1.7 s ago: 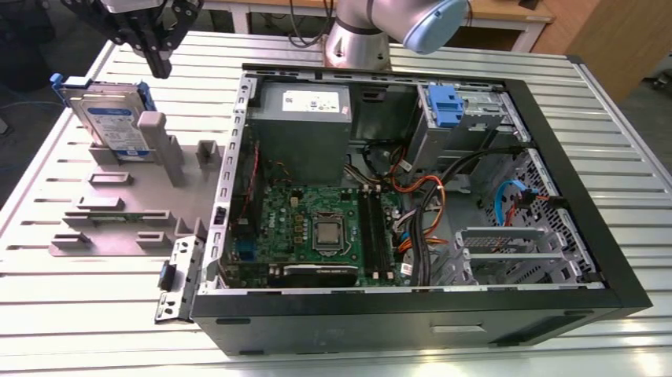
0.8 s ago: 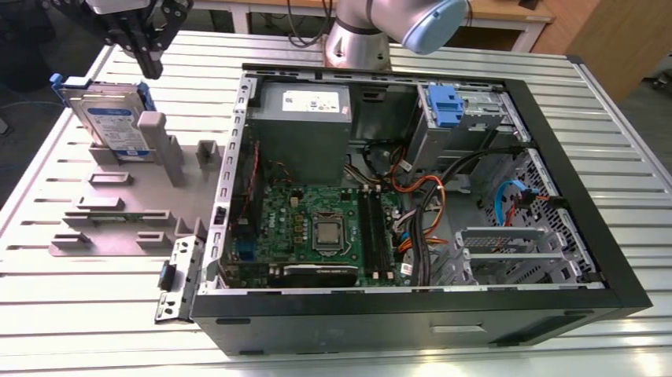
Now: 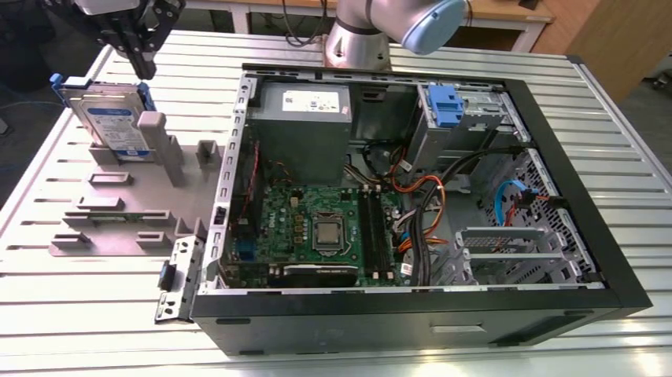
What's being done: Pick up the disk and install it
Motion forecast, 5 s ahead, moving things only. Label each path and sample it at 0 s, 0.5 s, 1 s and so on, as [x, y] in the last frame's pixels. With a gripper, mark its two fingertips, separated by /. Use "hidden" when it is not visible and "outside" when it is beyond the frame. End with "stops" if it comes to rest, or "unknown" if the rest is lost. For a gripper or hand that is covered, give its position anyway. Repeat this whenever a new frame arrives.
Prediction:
gripper: [154, 77]/[149, 77] [149, 77]/[145, 77] [145, 77]/[141, 77] [142, 78]/[138, 77] [137, 78]/[137, 78] [133, 78]/[132, 78] [127, 78]/[127, 78] [121, 78]/[121, 78] [116, 77]/[116, 77] [111, 75]/[111, 75] [105, 74]/[104, 74]

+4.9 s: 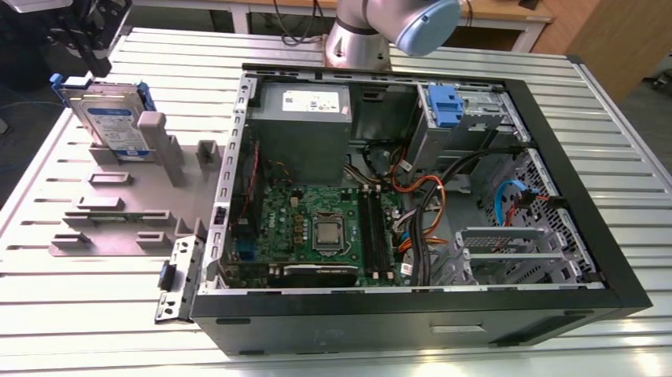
gripper: [106, 75]/[106, 75] [101, 74]/[101, 74] [101, 74]/[100, 74] [101, 74]/[100, 74] [100, 73]/[100, 73] [101, 70]/[100, 70] [94, 70]/[94, 70] [91, 71]/[90, 71] [83, 69]/[82, 69] [74, 67]/[74, 67] [69, 65]/[68, 65]

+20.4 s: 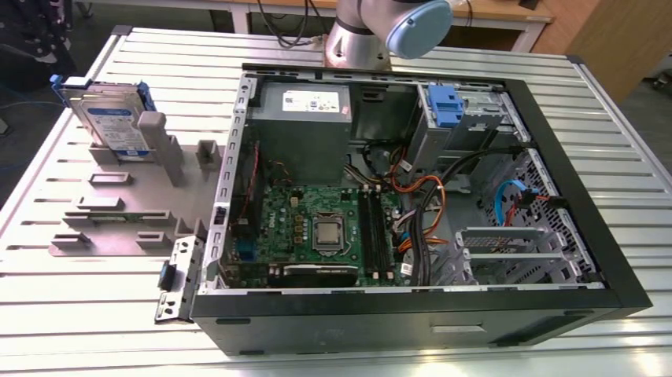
gripper: [71, 74]/[69, 75] [75, 70]/[66, 80] [78, 66]/[63, 85] [77, 67]/[62, 88] [79, 68]/[63, 91] [81, 70]/[64, 95] [83, 72]/[67, 97] [85, 74]/[69, 98] [86, 77]/[71, 101] stops

